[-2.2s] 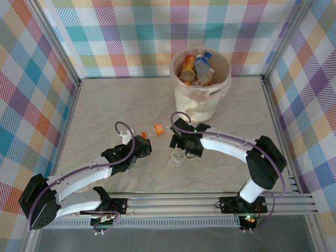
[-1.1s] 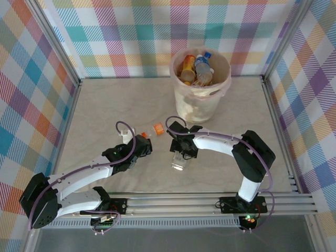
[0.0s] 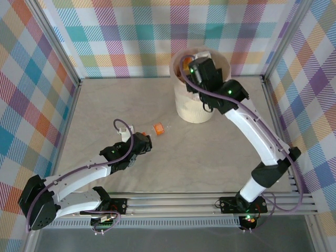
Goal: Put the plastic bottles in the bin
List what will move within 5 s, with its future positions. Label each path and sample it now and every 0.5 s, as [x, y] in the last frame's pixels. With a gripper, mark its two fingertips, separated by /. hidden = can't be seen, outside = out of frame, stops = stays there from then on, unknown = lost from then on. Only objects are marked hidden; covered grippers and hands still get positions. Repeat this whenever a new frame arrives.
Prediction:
clear plastic bottle with white label: [198, 87] [208, 68] [206, 70] [205, 72] [208, 71] [212, 71] [214, 70] [215, 69] [216, 70] [215, 71] [213, 71]
robot's right gripper: [194, 77]/[213, 73] [210, 45]/[229, 44] [213, 52]/[230, 51] [209, 60]/[228, 57] [204, 63]/[226, 61] [206, 63]/[226, 63] [216, 61]/[239, 64] [217, 58]/[236, 65] [215, 59]/[229, 65] [216, 59]/[227, 63] [213, 60]/[225, 60]

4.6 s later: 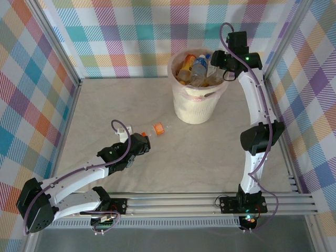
clear bottle with orange cap and label: [156, 130] [156, 130] [156, 130] [156, 130] [156, 130] [156, 130] [156, 129] [154, 127] [147, 110] [153, 74] [167, 54]
water bottle with blue label: [198, 71] [198, 71] [197, 71] [191, 68] stops
robot's left gripper: [124, 144]/[143, 139] [124, 143]/[143, 139] [124, 143]/[144, 138] [125, 140]/[145, 135] [125, 139]/[145, 134] [129, 131]/[146, 133] [146, 121]/[159, 127] [148, 126]/[159, 131] [140, 119]/[149, 122] [140, 69]/[151, 70] [163, 54]/[173, 54]
robot's right gripper: [216, 60]/[227, 62] [213, 61]/[225, 61] [212, 65]/[228, 64] [203, 61]/[221, 62] [203, 66]/[217, 66] [200, 65]/[221, 66] [212, 85]/[234, 88] [218, 92]/[240, 96] [220, 99]/[241, 103] [220, 108]/[241, 112] [222, 115]/[243, 120]

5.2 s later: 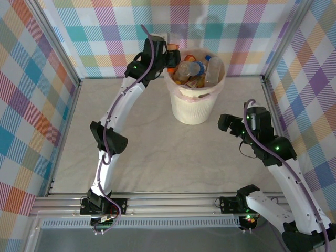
clear bottle with orange cap and label: [173, 53] [178, 60] [180, 60] [181, 61] [181, 61] [181, 61] [181, 61] [180, 60] stops
water bottle with blue label: [191, 68] [195, 74] stops
robot's left gripper: [166, 54]/[176, 54] [173, 62]/[184, 62] [174, 63]/[187, 64] [183, 67]/[196, 68] [172, 62]/[189, 63] [161, 62]/[179, 62] [170, 59]/[190, 60] [167, 63]/[183, 65] [164, 65]/[180, 67] [140, 66]/[164, 67] [97, 124]/[119, 118]
robot's right gripper: [223, 118]/[244, 123] [221, 120]/[241, 125] [218, 119]/[238, 125] [216, 119]/[236, 124] [216, 119]/[236, 124] [217, 118]/[236, 124] [217, 119]/[237, 124] [217, 118]/[237, 123] [217, 118]/[237, 123] [220, 124]/[240, 129] [228, 135]/[248, 140]

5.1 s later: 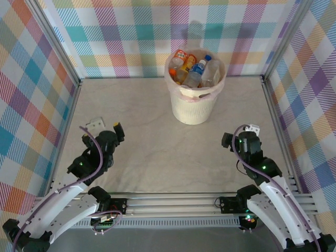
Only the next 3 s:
robot's left gripper: [93, 131]/[114, 124] [88, 142]/[109, 136] [90, 140]/[110, 135] [100, 134]/[119, 131] [108, 125]/[127, 125] [105, 126]/[122, 124] [105, 126]/[123, 124]
robot's right gripper: [228, 135]/[248, 140] [228, 131]/[248, 134] [229, 124]/[248, 126] [222, 124]/[240, 124] stops

